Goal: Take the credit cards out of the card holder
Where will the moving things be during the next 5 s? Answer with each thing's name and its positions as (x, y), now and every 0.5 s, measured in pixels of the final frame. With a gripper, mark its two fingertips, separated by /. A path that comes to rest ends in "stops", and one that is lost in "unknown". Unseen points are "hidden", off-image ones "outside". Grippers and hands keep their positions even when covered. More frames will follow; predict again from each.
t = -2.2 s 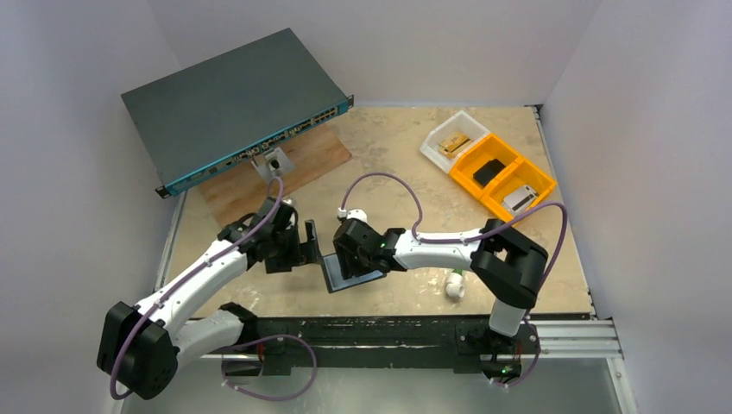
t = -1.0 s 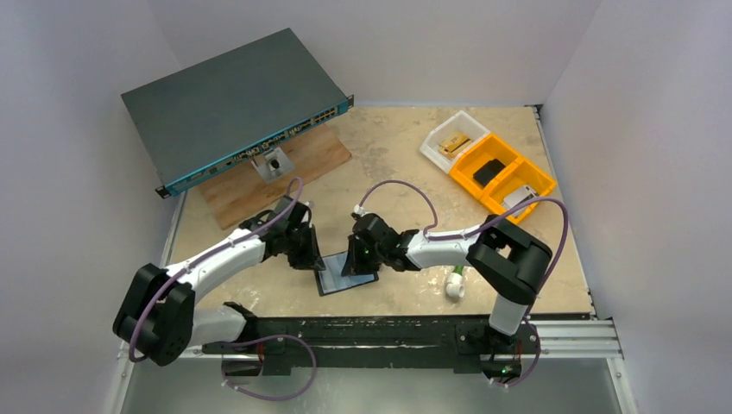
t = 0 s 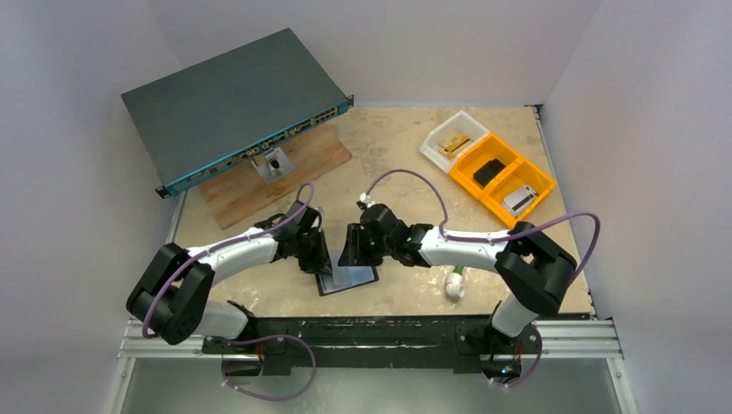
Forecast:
robot's left gripper: (333, 272)/(335, 271) (347, 267)/(349, 266) (357, 264)/(360, 263) (324, 253)/(332, 251) (300, 268)/(317, 262) (300, 269)/(317, 263) (316, 268)/(319, 266) (324, 270)/(324, 270) (328, 269)/(329, 269) (331, 271)/(332, 271) (347, 263)/(348, 263)
robot's right gripper: (340, 262)/(350, 262) (358, 251)/(369, 251) (365, 256)/(376, 255) (346, 263)/(357, 260) (330, 273)/(343, 268) (336, 271)/(342, 269) (337, 270)/(338, 270) (335, 270)/(336, 270) (333, 269)/(338, 269) (337, 258)/(348, 257) (351, 253)/(363, 253)

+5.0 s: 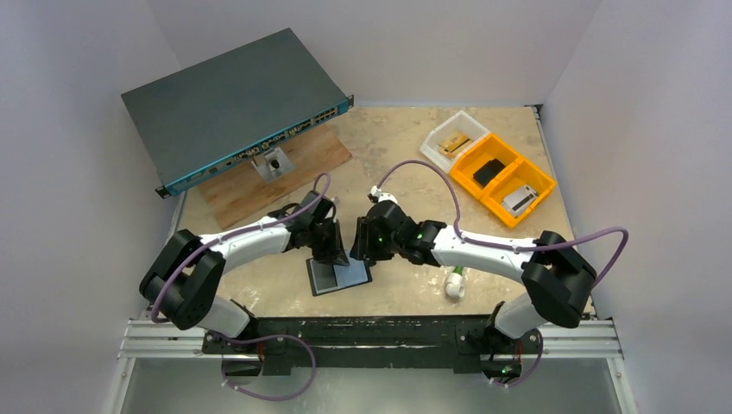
black credit card: (324, 274) (324, 274) (324, 273) (326, 273) (330, 272) (334, 271) (336, 270) (336, 270) (337, 270) (340, 269) (344, 268)
robot's left gripper: (347, 263)/(348, 263) (326, 258)/(328, 258) (312, 275)/(314, 275) (315, 274)/(315, 274) (320, 273)/(321, 273) (324, 272)/(325, 272) stops
robot's right gripper: (352, 253)/(364, 253) (348, 261)/(360, 260) (331, 269)/(342, 268) (327, 271)/(338, 270) (330, 268)/(340, 270) (335, 266)/(343, 268) (342, 266)/(346, 268) stops

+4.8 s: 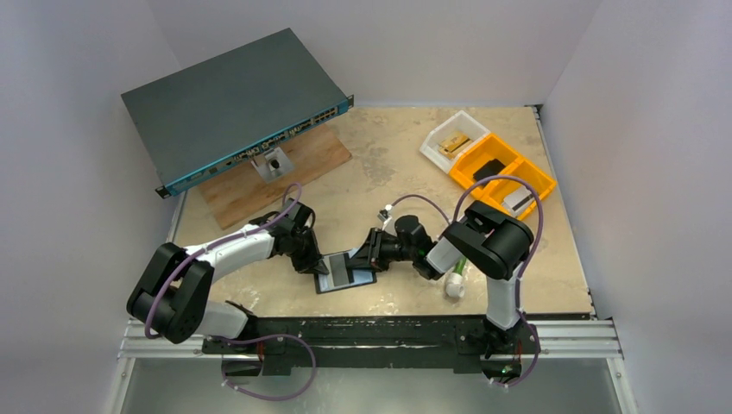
black credit card: (342, 269) (346, 267) (353, 265) (359, 262) (358, 260) (361, 245) (413, 188) (439, 182) (463, 178) (486, 174) (487, 175)
robot's left gripper: (326, 272)/(326, 271) (326, 272)/(326, 272) (326, 271)/(326, 271) (323, 270)/(324, 270) (315, 259)/(331, 255) (310, 256)/(335, 252) (316, 257)/(340, 254) stops
robot's right gripper: (346, 263)/(349, 265) (347, 264)/(348, 264) (361, 260)/(362, 260) (365, 258)/(365, 258) (363, 253)/(364, 254) (367, 241)/(367, 241) (420, 185)/(421, 185) (482, 165)/(482, 165) (492, 164)/(492, 165) (494, 161)/(497, 165) (493, 154)/(501, 167)

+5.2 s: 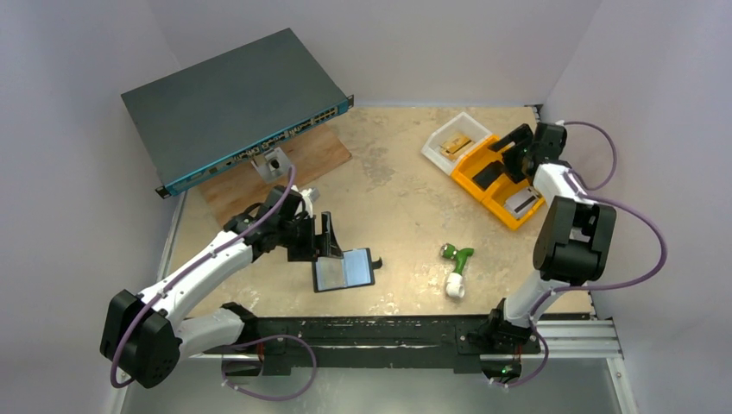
robot's left gripper: (318, 258)/(342, 255) (316, 258)/(340, 254) (302, 261)/(327, 254) (309, 268)/(323, 263) (322, 269)/(324, 268) (322, 275)/(323, 274) stops
robot's right gripper: (491, 147)/(503, 168) (456, 151)/(475, 170) (380, 201)/(406, 211) (347, 249)/(370, 250) (344, 249)/(366, 250) (343, 254)/(364, 255) (342, 259)/(356, 259) (343, 264)/(351, 264) (345, 273)/(354, 273) (340, 272)/(347, 273) (341, 266)/(342, 266)

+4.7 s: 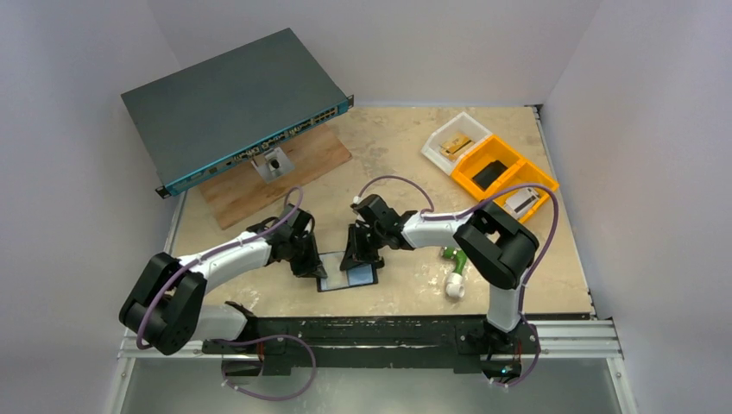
robot's left gripper: (326, 275)/(327, 275) (324, 274)/(325, 274) (324, 275)/(325, 275) (331, 270)/(332, 270) (333, 269)/(334, 269) (337, 266)/(338, 266) (352, 257)/(354, 257) (360, 260)/(362, 259) (341, 248)/(343, 247) (329, 262)/(329, 262) (329, 262)/(330, 262)
robot's right gripper: (342, 268)/(343, 268) (343, 264)/(344, 265) (343, 265)/(344, 265) (343, 265)/(344, 265) (344, 258)/(349, 259) (339, 248)/(355, 249) (365, 226)/(384, 229) (373, 234)/(392, 238) (358, 239)/(376, 242) (341, 254)/(355, 256) (339, 254)/(352, 257)

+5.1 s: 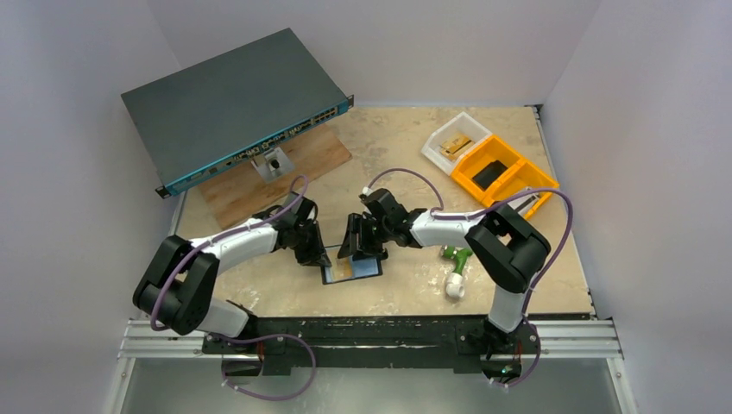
gold credit card: (341, 264) (342, 264) (342, 264) (343, 264) (343, 264) (346, 261) (348, 260) (348, 260) (348, 260) (353, 258) (357, 256)
robot's right gripper: (339, 255)/(352, 257) (336, 256)/(348, 258) (340, 257)/(350, 260) (347, 261)/(350, 263) (350, 262)/(350, 262) (352, 260)/(353, 260) (356, 256)/(358, 257) (355, 256)/(358, 257) (354, 257)/(355, 258) (358, 254)/(359, 254) (361, 252)/(365, 253)

